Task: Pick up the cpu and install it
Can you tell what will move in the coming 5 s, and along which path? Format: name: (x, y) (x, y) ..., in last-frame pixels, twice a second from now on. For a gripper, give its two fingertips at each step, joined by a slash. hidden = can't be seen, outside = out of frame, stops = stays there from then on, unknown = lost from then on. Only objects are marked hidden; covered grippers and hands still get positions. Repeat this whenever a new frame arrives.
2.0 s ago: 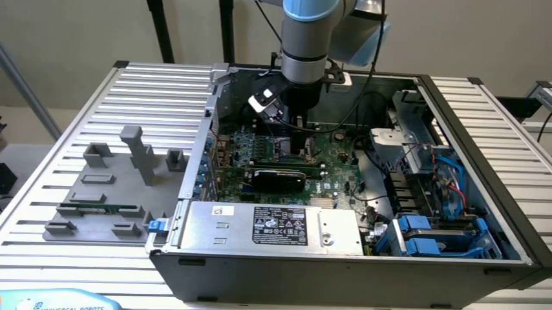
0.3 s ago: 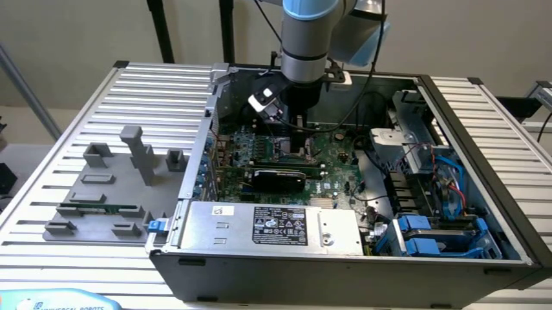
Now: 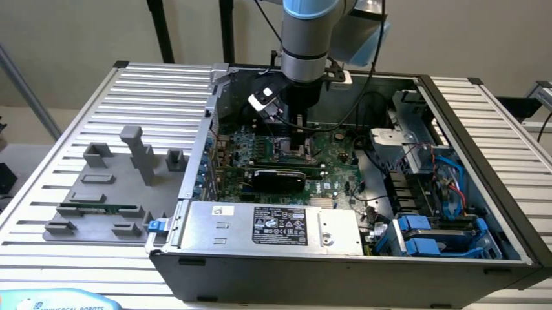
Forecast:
gripper: (295, 151)/(294, 137) (294, 147)/(294, 140) (294, 143)/(294, 143) (295, 142)/(295, 142) (297, 140)/(297, 140) (303, 139)/(303, 139) (310, 135)/(310, 135) (319, 132)/(319, 132) (330, 131)/(330, 131) (339, 131)/(339, 131) (342, 133)/(342, 133)

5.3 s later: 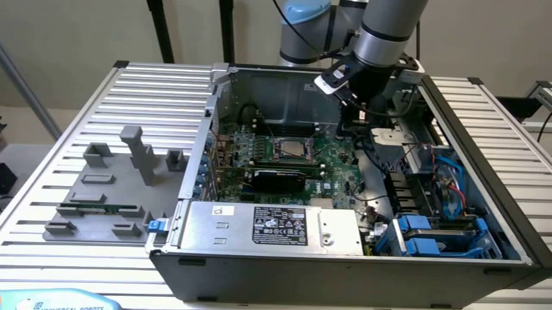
metal CPU socket cover: (313, 142) (313, 142) (312, 142) (308, 142) (304, 141) (300, 144) (296, 147) stops
gripper: (341, 135)/(341, 135) (338, 137)/(338, 137) (330, 137)/(330, 137) (322, 137)/(322, 137) (312, 137)/(312, 136) (303, 136)/(303, 136) (292, 136)/(292, 136) (281, 137)/(281, 137) (270, 137)/(270, 137) (260, 137)/(260, 136) (256, 135)/(256, 135)

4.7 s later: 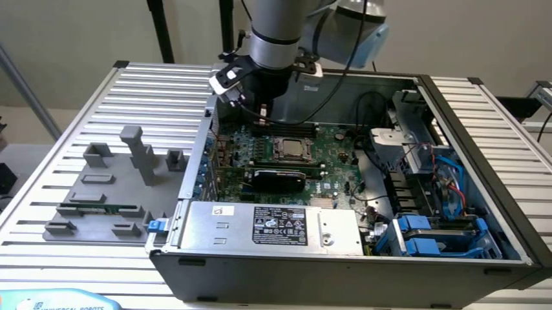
gripper: (257, 136)/(258, 136) (256, 135)/(256, 135) (257, 135)/(257, 134) (257, 134)/(257, 134) (257, 134)/(257, 134) (256, 133)/(256, 132) (256, 130)/(256, 130) (255, 128)/(255, 127) (255, 125)/(255, 125) stops

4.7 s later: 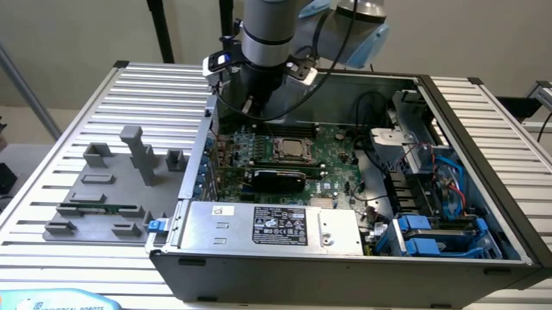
gripper: (255, 122)/(255, 122) (255, 122)/(255, 122) (255, 122)/(255, 122) (254, 121)/(254, 121) (252, 120)/(252, 120) (252, 119)/(252, 119) (253, 120)/(253, 119) (254, 118)/(254, 118) (257, 117)/(257, 117) (262, 117)/(262, 116) (271, 116)/(271, 116)

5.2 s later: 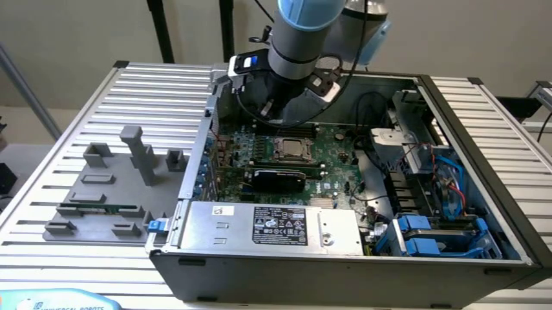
gripper: (275, 116)/(275, 116) (282, 117)/(282, 116) (282, 118)/(282, 118) (282, 120)/(282, 119) (281, 122)/(281, 122) (280, 125)/(280, 125) (280, 127)/(280, 126) stops

